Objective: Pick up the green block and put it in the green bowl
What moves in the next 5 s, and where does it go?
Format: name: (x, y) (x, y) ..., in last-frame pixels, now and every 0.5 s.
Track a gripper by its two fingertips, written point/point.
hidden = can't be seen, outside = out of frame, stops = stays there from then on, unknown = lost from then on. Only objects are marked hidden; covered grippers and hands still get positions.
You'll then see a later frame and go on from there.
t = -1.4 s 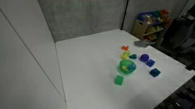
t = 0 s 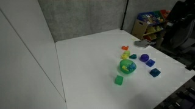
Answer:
green block: (119, 80) (119, 80) (119, 80) (119, 80) (119, 80) (119, 80) (119, 80) (118, 79) (117, 78) (117, 72) (119, 61)
gripper: (183, 29)/(168, 32) (162, 46)/(148, 47) (146, 60)/(134, 60) (141, 70)/(129, 71) (136, 76)/(125, 76) (129, 77)/(118, 77) (125, 78)/(114, 77) (125, 79)/(114, 77) (122, 81)/(115, 79) (119, 74)/(113, 73) (123, 61)/(117, 60)

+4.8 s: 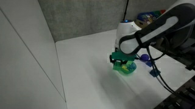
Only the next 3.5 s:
green block: (117, 66) (123, 56) (126, 62) (125, 66) stops
gripper: (120, 66)/(115, 65) (127, 57)/(121, 56) (131, 55)/(123, 54) (133, 50)/(123, 50) (139, 40)/(128, 41) (151, 30)/(140, 32) (173, 16)/(161, 17) outside

